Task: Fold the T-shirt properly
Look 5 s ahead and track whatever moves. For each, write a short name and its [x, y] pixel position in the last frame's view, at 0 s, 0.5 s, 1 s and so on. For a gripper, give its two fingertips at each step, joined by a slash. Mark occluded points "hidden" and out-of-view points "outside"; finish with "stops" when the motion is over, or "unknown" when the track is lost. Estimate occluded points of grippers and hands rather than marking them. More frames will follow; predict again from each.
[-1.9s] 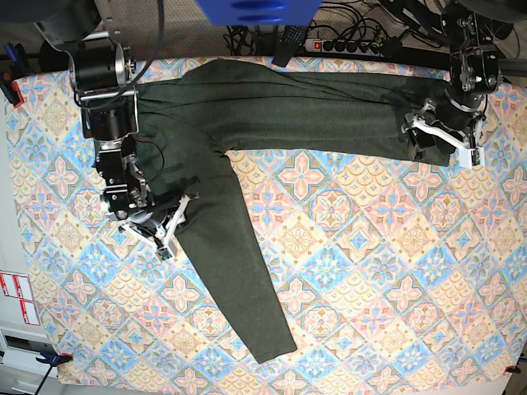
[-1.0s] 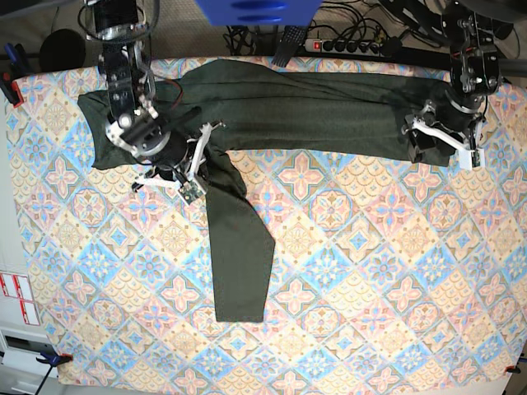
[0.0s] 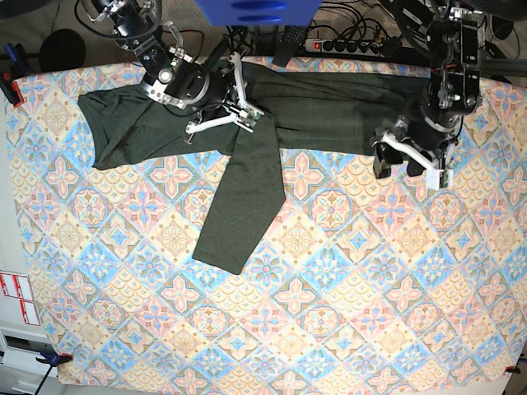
dark green long-sleeved T-shirt: [259, 133] [259, 133] [259, 133] [259, 133] [264, 130] [268, 127] stops
robot's left gripper: [403, 168]/[375, 169] [331, 216]/[304, 216] [275, 221]/[247, 218] [253, 221]/[248, 220] [268, 207]/[267, 207] [336, 195]/[335, 195] [395, 168]/[394, 168] [359, 206]/[337, 208] [338, 207]/[317, 212] [291, 205]/[276, 206] [307, 195]/[305, 195]
robot's right gripper: [239, 98]/[235, 104] [182, 136]/[169, 147] [178, 140]/[164, 151] stops

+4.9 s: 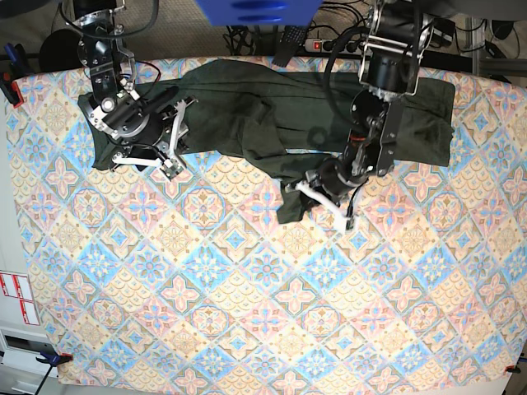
robot's left gripper: [300, 199]/[298, 199] [344, 181]/[342, 181] [395, 155]/[394, 155] [431, 139]/[429, 140] [435, 128]/[433, 129] [442, 115]/[433, 118] [462, 123]/[439, 128] [464, 127]/[442, 131] [450, 119]/[428, 122] [459, 120]/[436, 123] [457, 118]/[435, 121]

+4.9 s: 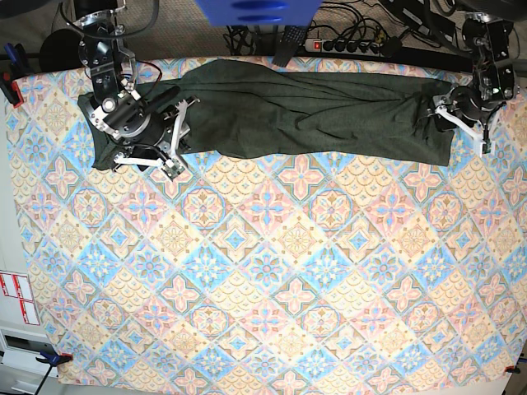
dark green long-sleeved T-shirt: [265, 115] [265, 116] [264, 116] [263, 116] [259, 118] [256, 119] [250, 119] stops
robot's left gripper: [458, 119]/[436, 122] [443, 117]/[421, 120] [406, 119]/[401, 119] [439, 145]/[436, 146] [455, 162]/[451, 163] [378, 151]/[374, 151] [322, 146]/[318, 146] [292, 132]/[282, 132] [334, 148]/[314, 145] [378, 154]/[358, 152] [376, 148]/[357, 147]
robot's right gripper: [179, 140]/[165, 151] [179, 140]/[165, 151] [178, 140]/[164, 151] [179, 140]/[165, 151] [178, 140]/[164, 151] [155, 150]/[140, 159] [146, 152]/[131, 161] [146, 152]/[131, 161] [144, 151]/[128, 160] [137, 121]/[118, 131] [146, 110]/[127, 116]

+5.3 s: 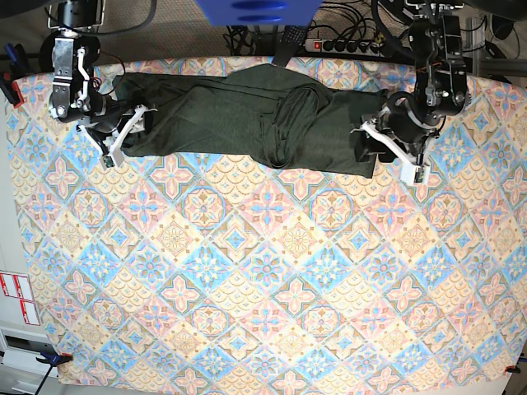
dark green long-sleeved T-shirt: [249, 119] [249, 119] [249, 119] [249, 119] [249, 119] [249, 119] [250, 119] [261, 119] [255, 123] [231, 142] [252, 139]
robot's left gripper: [374, 152]/[354, 151] [371, 154]/[352, 152] [371, 154]/[352, 153] [368, 149]/[349, 147] [368, 149]/[350, 148] [369, 152]/[350, 151] [369, 152]/[350, 151] [364, 161]/[345, 160] [399, 169]/[382, 171] [404, 166]/[387, 169] [405, 165]/[388, 168]
robot's right gripper: [155, 114]/[136, 118] [135, 110]/[112, 112] [139, 114]/[106, 118] [164, 121]/[133, 123] [163, 114]/[132, 114] [167, 114]/[138, 115] [162, 115]/[145, 116] [187, 104]/[184, 104] [160, 130]/[158, 130] [133, 164]/[132, 164] [185, 153]/[183, 153]

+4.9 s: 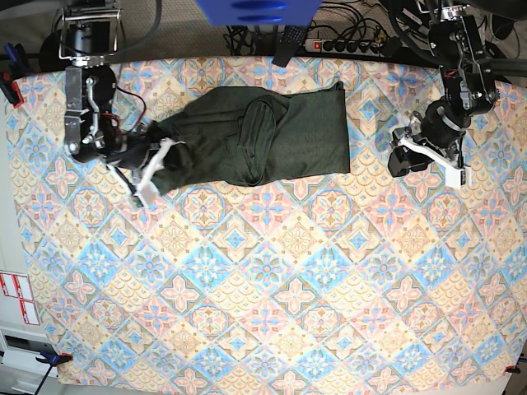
dark green long-sleeved T-shirt: [249, 139] [271, 136] [281, 135] [289, 134] [289, 134] [290, 134] [290, 134] [289, 134] [289, 134] [291, 135] [294, 135]
robot's left gripper: [405, 165]/[388, 168] [404, 158]/[387, 162] [405, 158]/[388, 162] [404, 158]/[387, 161] [402, 157]/[385, 160] [402, 158]/[385, 161] [387, 155]/[369, 155] [345, 149]/[326, 143] [302, 140]/[284, 126] [356, 115]/[340, 99] [375, 120]/[356, 107]
robot's right gripper: [175, 152]/[173, 152] [243, 145]/[241, 146] [297, 149]/[296, 151] [315, 142]/[311, 149] [254, 156]/[244, 166] [273, 100]/[269, 107] [284, 107]/[281, 117] [231, 160]/[227, 164] [205, 167]/[201, 170] stops

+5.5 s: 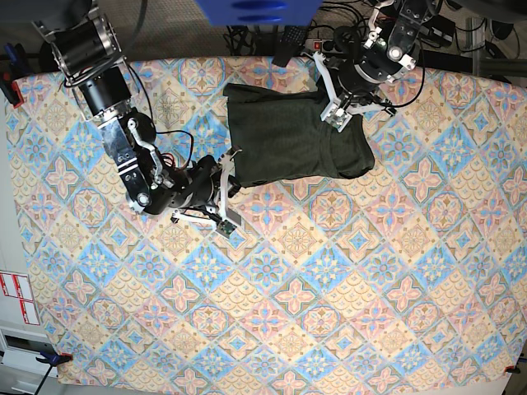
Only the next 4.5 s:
dark green long-sleeved T-shirt: [296, 136] [296, 136] [296, 142] [273, 154] [263, 159] [263, 159] [258, 162] [230, 172] [202, 183] [153, 194]
robot's left gripper: [329, 101]/[320, 95] [331, 93]/[330, 92] [340, 126]/[339, 125] [314, 171]/[313, 170] [292, 186]/[291, 185] [372, 205]/[371, 204] [381, 191]/[379, 190] [379, 182]/[378, 181] stops
robot's right gripper: [229, 177]/[228, 178] [270, 177]/[269, 179] [246, 153]/[244, 154] [224, 122]/[223, 124] [197, 131]/[196, 132] [245, 120]/[244, 122] [302, 123]/[301, 125] [280, 142]/[279, 143] [217, 161]/[216, 162] [166, 174]/[164, 175]

